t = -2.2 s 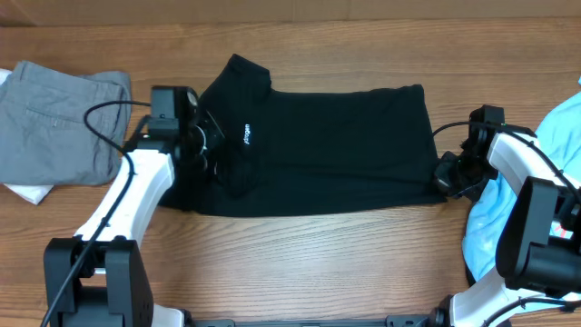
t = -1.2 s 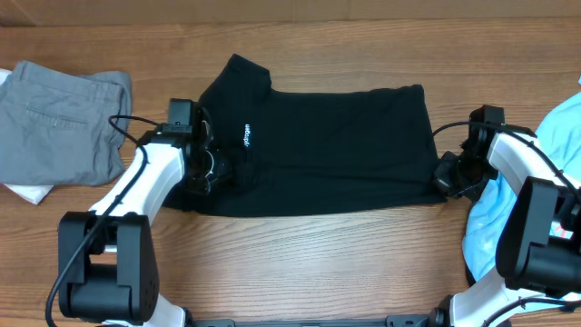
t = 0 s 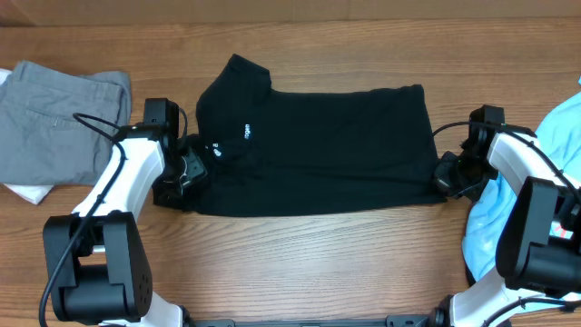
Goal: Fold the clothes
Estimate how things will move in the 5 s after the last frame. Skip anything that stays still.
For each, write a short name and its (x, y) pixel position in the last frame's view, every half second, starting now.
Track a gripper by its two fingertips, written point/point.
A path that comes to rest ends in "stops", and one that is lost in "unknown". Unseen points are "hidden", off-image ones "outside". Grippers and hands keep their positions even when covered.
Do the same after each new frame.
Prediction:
black t-shirt: (300, 149) (299, 152) (295, 162) (292, 180) stops
robot's left gripper: (175, 189)/(197, 176) (187, 191)/(187, 191) (167, 210)/(167, 210) (166, 235)/(170, 232) (152, 195)/(166, 183) (161, 193)/(175, 182) (161, 193)/(176, 182) (161, 193)/(176, 182) (161, 144)/(192, 132) (180, 98)/(211, 90) (203, 99)/(231, 97)
robot's right gripper: (440, 192)/(441, 193) (440, 193)/(441, 193) (439, 208)/(440, 208) (438, 213)/(444, 217) (435, 181)/(446, 188) (419, 179)/(431, 185) (426, 187)/(426, 187) (424, 177)/(428, 179) (420, 138)/(444, 150) (414, 135)/(438, 147) (414, 136)/(438, 149)

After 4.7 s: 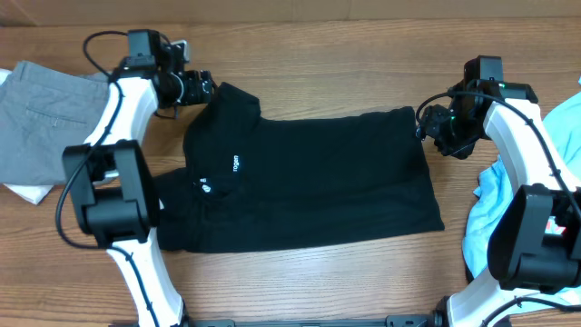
black t-shirt: (292, 182) (292, 182) (292, 182) (291, 182) (292, 184) (292, 187) (292, 199) (292, 208) stops
robot's left gripper: (187, 94)/(217, 89) (215, 104)/(224, 103) (207, 115)/(207, 115) (204, 123)/(204, 123) (207, 125)/(207, 125) (206, 122)/(206, 122) (202, 162)/(202, 162) (199, 200)/(199, 200) (196, 226)/(197, 226) (197, 233)/(198, 233) (189, 233)/(205, 225)
robot's right gripper: (414, 136)/(438, 148) (414, 135)/(438, 147) (418, 94)/(443, 103) (397, 103)/(419, 110) (407, 113)/(408, 113) (415, 126)/(415, 126) (440, 147)/(440, 147) (451, 172)/(451, 172) (447, 190)/(448, 191) (445, 196)/(448, 197) (432, 195)/(459, 202)

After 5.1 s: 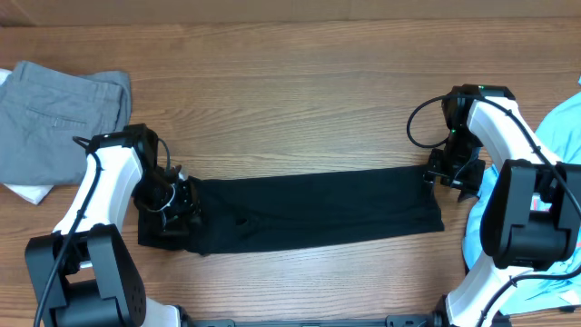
black t-shirt: (291, 211) (291, 211) (291, 211) (296, 206) (283, 208) (272, 210) stops
robot's left gripper: (189, 229)/(205, 221) (192, 231)/(209, 220) (194, 233)/(210, 223) (186, 214)/(205, 203) (187, 216)/(205, 206) (187, 217)/(205, 206) (187, 217)/(205, 206) (185, 217)/(204, 206) (184, 217)/(204, 206) stops
robot's right gripper: (432, 193)/(459, 201) (415, 198)/(440, 205) (418, 203)/(419, 203) (439, 180)/(440, 180) (383, 182)/(384, 182) (345, 183)/(346, 183) (337, 188)/(338, 188) (334, 190)/(337, 190) (319, 196)/(338, 193) (314, 207)/(331, 204) (309, 225)/(322, 223)

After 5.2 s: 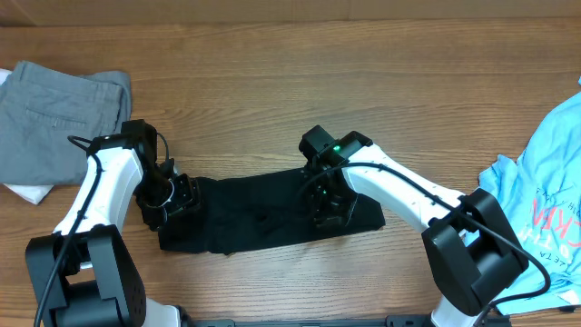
black t-shirt: (271, 210) (271, 210) (272, 210) (253, 204) (220, 193) (242, 198) (252, 201) stops
robot's left gripper: (179, 225)/(204, 211) (171, 225)/(208, 207) (183, 220)/(203, 211) (175, 214)/(175, 214) (141, 171)/(142, 171) (222, 174)/(224, 174) (246, 179)/(249, 179) (260, 178)/(264, 178) (267, 184)/(270, 185) (261, 190)/(285, 194) (205, 149)/(233, 142)
robot's right gripper: (316, 226)/(328, 223) (335, 184)/(357, 182) (337, 183)/(360, 181) (361, 170)/(384, 171) (386, 164)/(409, 167) (386, 165)/(410, 168) (386, 165)/(410, 168) (386, 165)/(410, 168) (386, 165)/(410, 168) (384, 164)/(411, 168) (328, 176)/(349, 174)

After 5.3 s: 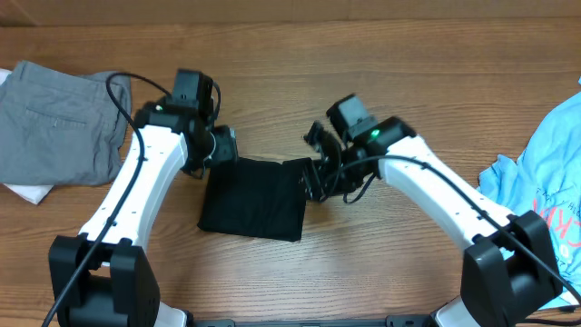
black t-shirt: (255, 199) (255, 200) (255, 202) (255, 203) (255, 208) (260, 211) (267, 214) (267, 215) (268, 217) (261, 205) (134, 127)
robot's left gripper: (206, 163)/(233, 156) (207, 195)/(236, 188) (206, 201)/(236, 194) (207, 137)/(241, 131) (211, 175)/(241, 170) (196, 218)/(223, 215) (210, 202)/(241, 195) (231, 158)/(267, 157) (266, 184)/(280, 183) (259, 172)/(261, 172) (105, 71)/(107, 70)
robot's right gripper: (295, 199)/(315, 195) (301, 239)/(317, 239) (318, 230)/(335, 233) (297, 198)/(306, 198) (273, 222)/(281, 221) (292, 207)/(301, 208) (332, 178)/(344, 180) (352, 147)/(370, 149) (353, 147)/(371, 149) (360, 151)/(379, 153) (364, 152)/(384, 154)

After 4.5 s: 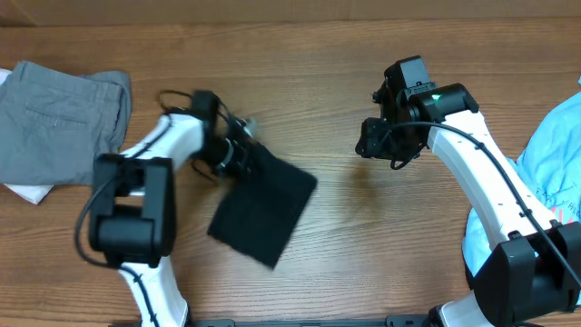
black t-shirt: (261, 205) (134, 127) (66, 97) (52, 104) (47, 114) stops
robot's left gripper: (259, 172)/(261, 172) (105, 71)/(107, 70) (44, 72)/(46, 71) (26, 83)/(28, 81) outside outside/(20, 43) (181, 140)/(224, 138) (179, 166)/(225, 167) (155, 175)/(210, 183) (157, 196)/(211, 204) (159, 205)/(212, 212)
robot's right gripper: (360, 151)/(379, 153) (364, 152)/(384, 154) (364, 153)/(384, 155) (364, 153)/(384, 155) (365, 153)/(384, 155) (350, 138)/(392, 141) (365, 113)/(408, 117) (395, 120)/(441, 127) (421, 178)/(469, 185) (418, 209)/(465, 218) (422, 208)/(470, 217)

